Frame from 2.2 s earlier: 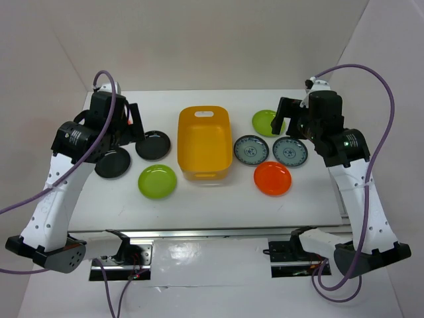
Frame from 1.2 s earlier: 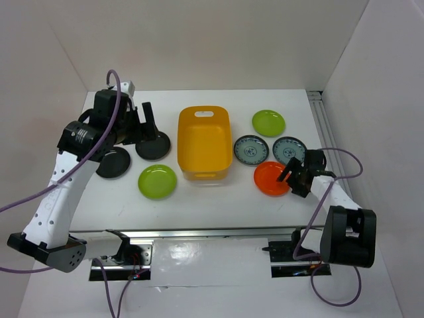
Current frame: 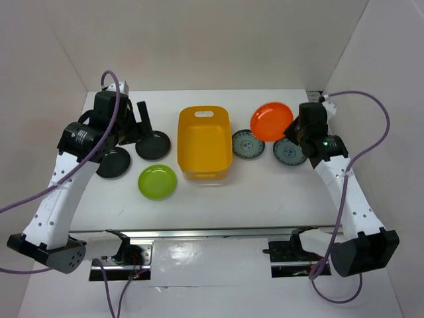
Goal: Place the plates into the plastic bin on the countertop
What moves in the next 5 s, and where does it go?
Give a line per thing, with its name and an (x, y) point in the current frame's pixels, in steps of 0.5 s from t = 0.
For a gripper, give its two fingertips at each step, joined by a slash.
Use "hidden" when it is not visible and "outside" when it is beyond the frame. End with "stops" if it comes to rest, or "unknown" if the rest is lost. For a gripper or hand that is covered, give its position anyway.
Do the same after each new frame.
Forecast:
orange plate: (272, 122) (211, 124) (202, 133) (205, 141) (203, 139) (203, 140) (203, 140) (203, 140) (203, 140) hidden hidden
green plate: (157, 182) (157, 182) (157, 182) (157, 182) (158, 181) (156, 175) (151, 158) (172, 123) (205, 126) (197, 139) (196, 140)
yellow plastic bin: (205, 143) (205, 143) (205, 143) (205, 143) (205, 143) (205, 143) (205, 143) (205, 143) (204, 143) (194, 144) (194, 144)
robot's left gripper: (124, 134)/(151, 129) (128, 157)/(148, 146) (135, 187)/(152, 174) (138, 194)/(153, 181) (141, 198)/(153, 186) (150, 186)/(150, 186) (133, 169)/(133, 169) (169, 123)/(169, 123) (191, 126)/(191, 126) (185, 133)/(203, 128) (184, 113)/(203, 107)
robot's right gripper: (289, 130)/(289, 130) (226, 129)/(226, 129) (212, 124)/(214, 124) (194, 127)/(211, 124) (185, 111)/(206, 104) (203, 116)/(225, 111) (213, 108)/(235, 104) (252, 116)/(273, 122) (268, 141)/(287, 150) (259, 159)/(275, 169) (249, 155)/(264, 164)

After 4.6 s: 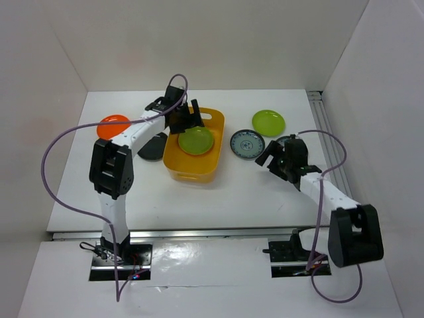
blue patterned plate: (248, 144) (247, 144) (244, 142) (241, 119) (221, 102) (201, 116) (195, 134) (194, 140) stops
robot's left gripper: (185, 131)/(203, 125) (180, 114)/(200, 108) (147, 120)/(168, 112) (124, 146)/(142, 132) (105, 176)/(120, 158) (106, 183)/(119, 165) (109, 188)/(121, 170) (110, 195)/(121, 178) (109, 183)/(118, 164) (105, 187)/(112, 168) (107, 174)/(108, 173)
robot's right gripper: (256, 160)/(273, 170) (249, 151)/(263, 160) (256, 148)/(260, 150) (254, 139)/(254, 139) (242, 93)/(242, 93) (214, 123)/(214, 123) (199, 123)/(213, 121) (180, 122)/(201, 117) (186, 121)/(207, 116) (189, 121)/(209, 116) (195, 119)/(216, 115)

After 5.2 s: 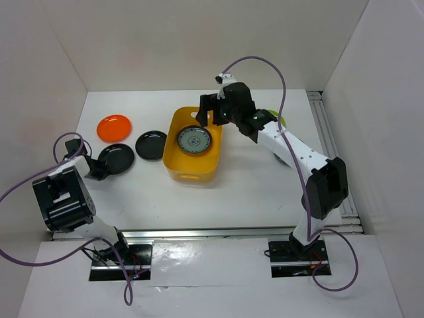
black plate: (116, 159) (124, 135) (171, 104) (193, 117) (196, 130) (194, 137) stops
black plate: (153, 145) (153, 145) (153, 145) (153, 145) (153, 145) (153, 145) (153, 145) (153, 145) (153, 145) (154, 140) (147, 116)
robot's left gripper: (108, 174)/(108, 173) (101, 153)/(101, 152) (158, 108)/(159, 107) (180, 125)/(181, 124) (180, 132)/(181, 132) (175, 137)/(184, 133) (171, 112)/(189, 103) (124, 161)/(136, 145) (134, 161)/(142, 147) (142, 150)/(142, 150) (133, 123)/(133, 123)
robot's right gripper: (197, 117)/(218, 113) (203, 112)/(223, 109) (233, 93)/(256, 95) (245, 97)/(267, 101) (245, 100)/(267, 103) (244, 100)/(266, 103) (240, 102)/(262, 104) (229, 110)/(249, 110) (227, 116)/(246, 115) (229, 117)/(248, 116) (232, 115)/(250, 114)

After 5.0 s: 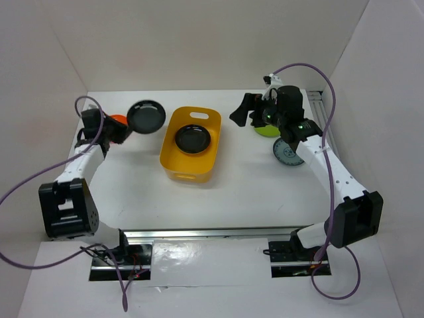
black plate: (146, 117) (183, 109) (193, 121) (192, 127) (193, 138) stops
orange plate: (114, 129) (114, 129) (114, 129) (114, 129) (114, 129) (114, 129) (115, 127) (117, 126) (119, 124) (129, 96) (179, 120)
robot's left gripper: (134, 127)/(134, 127) (166, 117)/(166, 117) (179, 123)/(179, 123) (177, 128)/(177, 128) (172, 129)/(187, 121) (114, 130)/(123, 111) (110, 164)/(109, 145) (112, 145)/(112, 132) (118, 138)/(118, 138) (120, 118)/(120, 118) (169, 129)/(169, 129)
robot's right gripper: (231, 115)/(250, 115) (233, 115)/(252, 115) (233, 116)/(251, 115) (233, 116)/(251, 115) (233, 116)/(251, 116) (230, 116)/(247, 115) (221, 121)/(236, 118) (219, 126)/(235, 122) (218, 126)/(233, 122) (221, 123)/(238, 119) (235, 115)/(254, 113)

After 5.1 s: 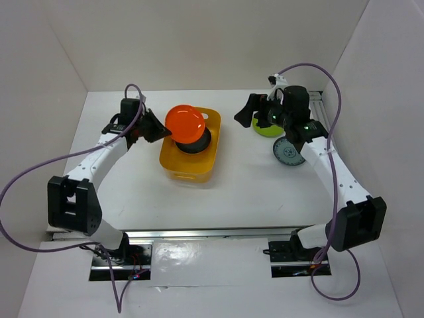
orange plate: (185, 124) (189, 126) (190, 131) (191, 134) stops
green plate: (268, 123) (268, 123) (268, 123) (268, 123) (268, 123) (268, 123) (268, 123) (266, 124) (258, 102) (191, 112) (189, 119)
robot's left gripper: (170, 133)/(170, 133) (177, 133)/(177, 133) (174, 136)/(185, 130) (189, 107)/(204, 99) (148, 119)/(166, 112) (143, 146)/(159, 137) (139, 155)/(152, 142) (139, 159)/(153, 146) (143, 169)/(156, 155) (131, 170)/(144, 153) (133, 169)/(145, 152)
robot's right gripper: (236, 116)/(254, 115) (237, 119)/(255, 117) (237, 119)/(256, 117) (260, 110)/(279, 113) (286, 113)/(301, 119) (283, 122)/(292, 126) (277, 125)/(285, 128) (280, 128)/(280, 128) (277, 105)/(277, 105) (206, 109)/(206, 109) (203, 110)/(203, 110)

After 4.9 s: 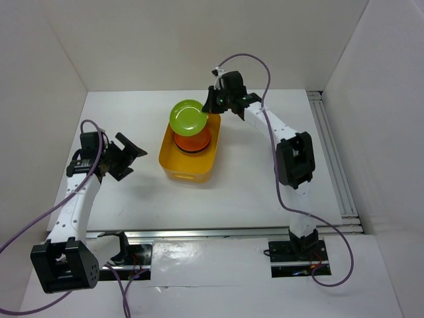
green plate: (189, 118) (190, 125) (191, 133) stops
blue patterned plate: hidden hidden (290, 151) (290, 151) (290, 151) (290, 151) (285, 149) (264, 121) (210, 105) (193, 131) (193, 133)
robot's left gripper: (132, 169)/(145, 152) (133, 169)/(146, 152) (135, 168)/(147, 152) (138, 163)/(150, 147) (144, 162)/(155, 147) (129, 168)/(141, 151) (121, 164)/(133, 145) (119, 167)/(131, 148) (118, 167)/(130, 148) (120, 167)/(132, 148) (122, 167)/(134, 149)
robot's right gripper: (203, 110)/(203, 110) (204, 118)/(204, 118) (189, 118)/(206, 114) (295, 127)/(312, 140) (302, 152)/(315, 169) (295, 157)/(305, 170) (297, 159)/(297, 160) (280, 128)/(280, 128) (228, 92)/(228, 92) (207, 125)/(207, 125) (200, 127)/(213, 125)

